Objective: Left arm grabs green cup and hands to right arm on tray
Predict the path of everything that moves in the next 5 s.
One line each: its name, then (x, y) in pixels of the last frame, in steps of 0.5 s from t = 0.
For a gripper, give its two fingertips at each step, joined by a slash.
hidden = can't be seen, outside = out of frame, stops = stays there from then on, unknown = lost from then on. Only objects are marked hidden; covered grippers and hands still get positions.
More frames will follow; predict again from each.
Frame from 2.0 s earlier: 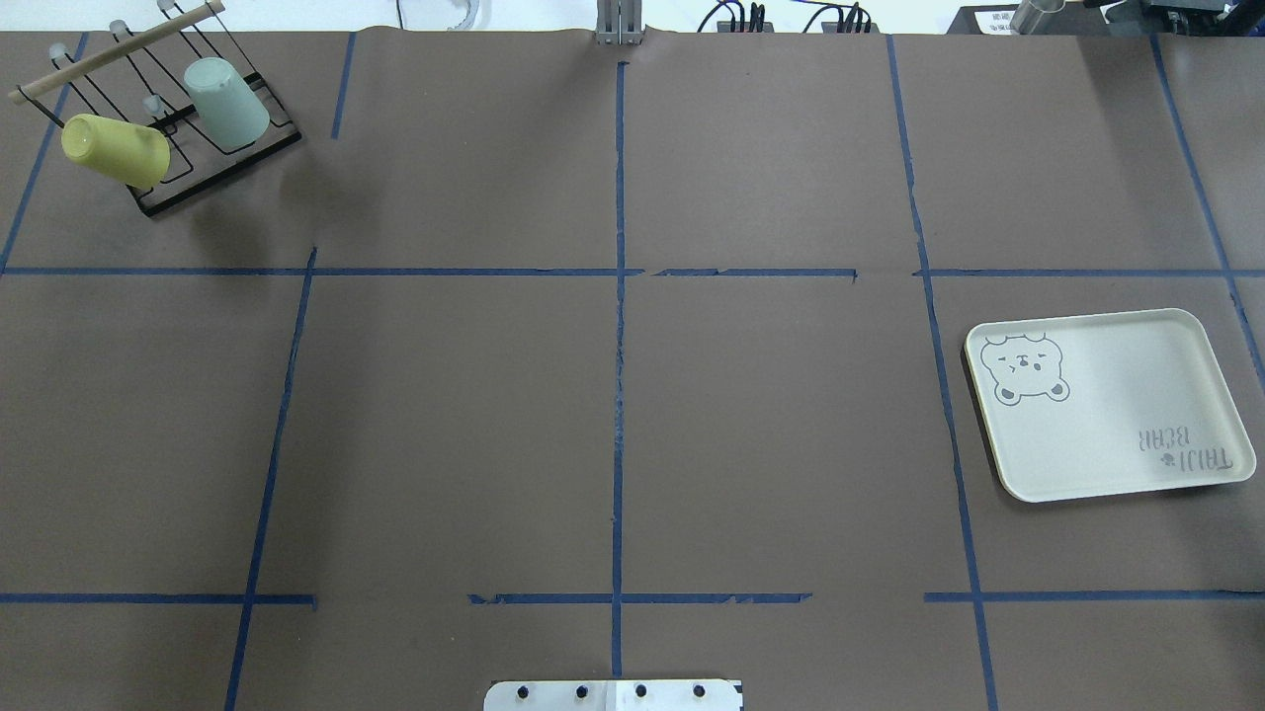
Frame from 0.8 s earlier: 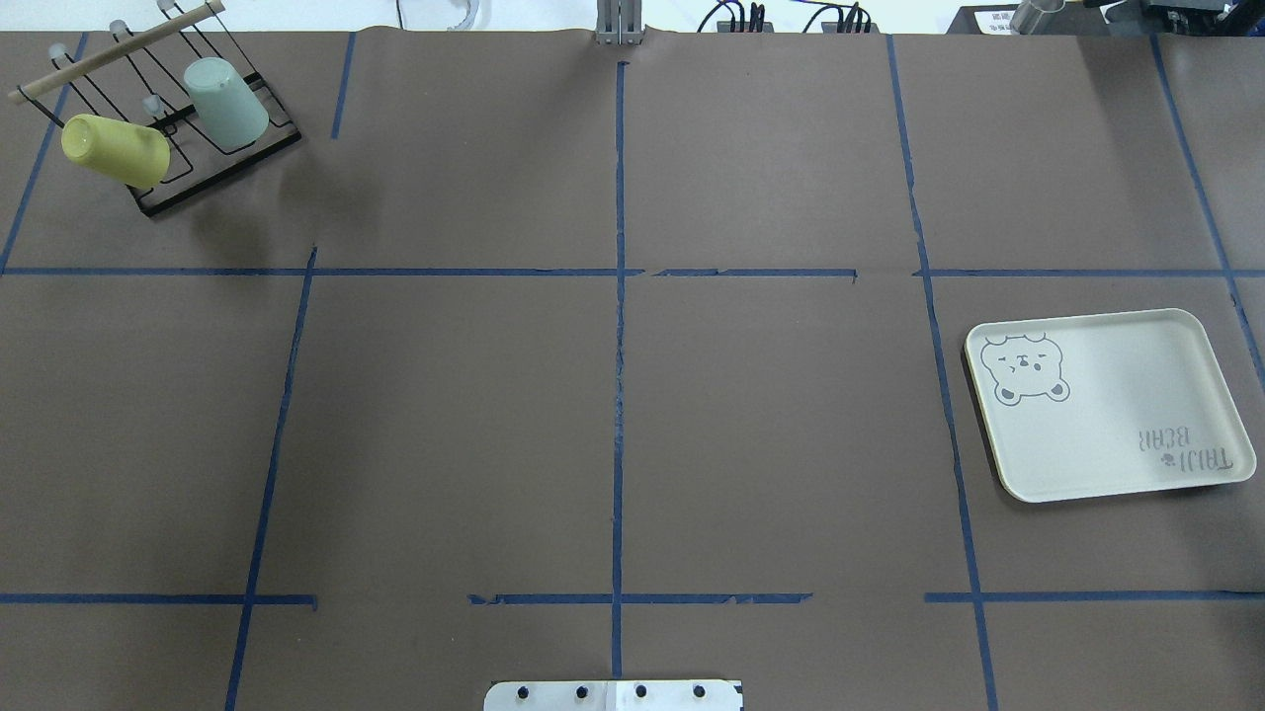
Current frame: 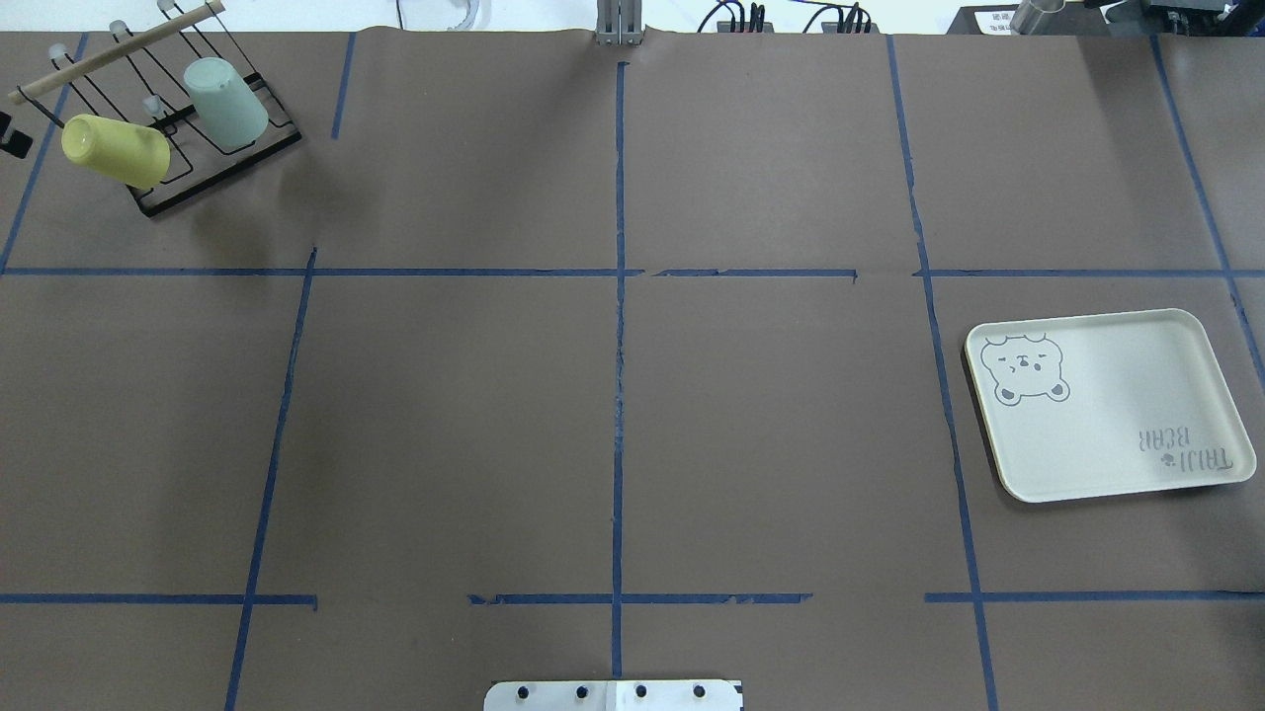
pale green cup: (225, 103) (225, 103) (225, 103) (225, 103) (225, 103) (225, 103) (226, 103) (210, 83) (185, 59) (209, 76) (281, 133)
robot's left gripper: outside/(26, 153) (65, 65)/(139, 97) (140, 50)/(208, 77) (188, 72)/(253, 97) (195, 82)/(258, 105) (199, 82)/(259, 104) (211, 87)/(255, 103) (195, 62)/(241, 78) (144, 25)/(197, 42) (183, 59)/(239, 63) (254, 122)/(305, 114)
robot's right gripper: outside outside outside outside outside outside outside outside outside outside (1211, 301)/outside

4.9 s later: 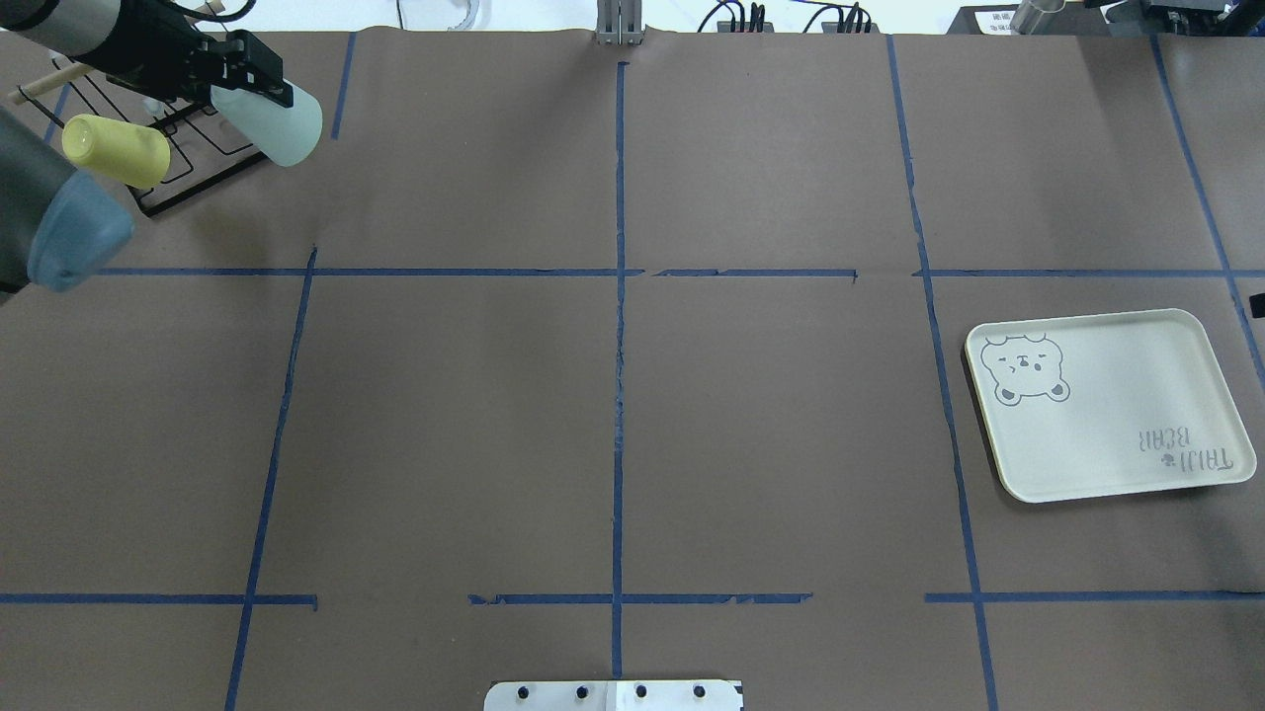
pale green cup: (267, 117) (346, 207) (435, 288) (512, 345) (549, 384) (567, 420) (586, 434) stops
robot's left gripper: (241, 107)/(293, 101) (314, 198)/(363, 184) (404, 288)/(451, 264) (489, 350)/(526, 314) (527, 388)/(549, 351) (548, 425)/(564, 383) (568, 445)/(584, 400) stops
robot's right gripper: (1250, 308)/outside (1044, 275)/(1100, 296) (878, 287)/(915, 326) (802, 347)/(817, 388) (724, 414)/(723, 456) (701, 416)/(699, 459) (662, 393)/(663, 439) (651, 383)/(652, 431) (630, 364)/(631, 413) (607, 362)/(611, 409) (591, 377)/(594, 402)

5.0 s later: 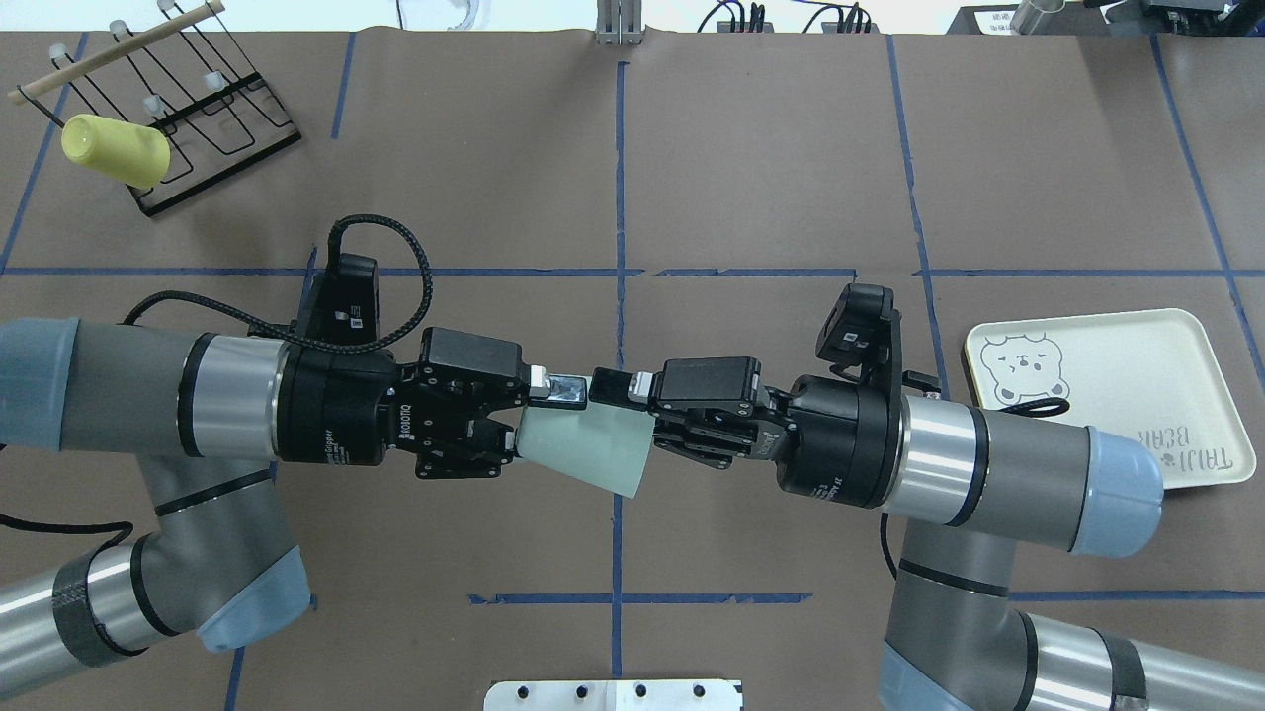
pale green cup: (589, 434) (587, 434) (587, 433) (587, 431) (590, 428) (591, 427) (594, 428) (618, 415) (701, 349) (810, 322) (937, 318)
robot's left gripper: (571, 442)/(586, 396) (570, 443)/(585, 397) (570, 443)/(585, 397) (571, 440)/(586, 394) (570, 440)/(585, 393) (556, 436)/(575, 369) (547, 376)/(564, 307) (487, 271)/(519, 205) (405, 260)/(464, 218) (264, 283)/(352, 278) (35, 305)/(128, 330)
robot's right gripper: (590, 379)/(593, 401) (589, 387)/(591, 400) (594, 391)/(595, 403) (593, 398)/(595, 410) (594, 403)/(595, 408) (594, 405)/(594, 407) (597, 406)/(597, 408) (614, 409)/(615, 411) (682, 327)/(683, 329) (768, 303)/(771, 304) (924, 295)/(927, 295)

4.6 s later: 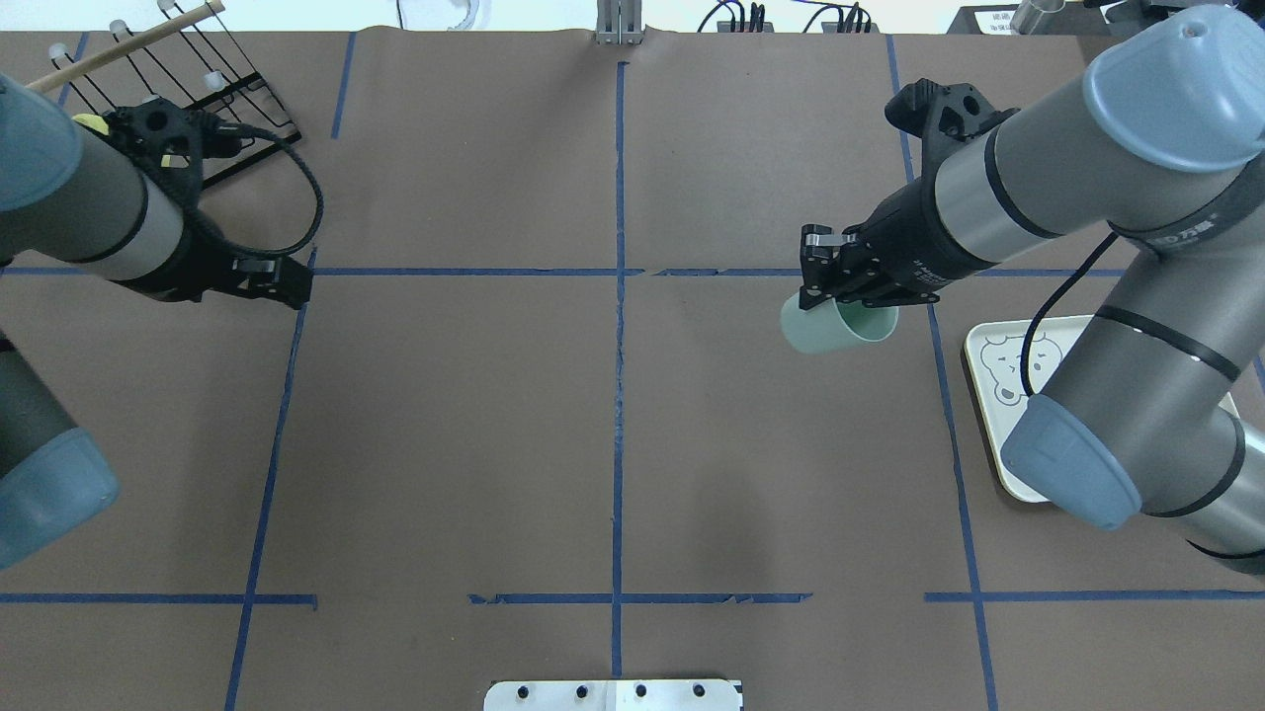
pale green cup: (838, 318) (971, 319) (1105, 319) (1212, 320) (1213, 318) (1161, 351) (1142, 365) stops
robot's left gripper: (211, 291)/(302, 297) outside/(52, 333) outside outside stops
robot's right gripper: (801, 303)/(804, 303) (977, 289)/(980, 289) (1139, 295)/(1142, 294) (1197, 328)/(1199, 328) (1178, 327)/(1181, 326) (1124, 361)/(1127, 360) (1100, 379)/(1119, 375) (1097, 365)/(1166, 351) (1239, 347)/outside outside outside

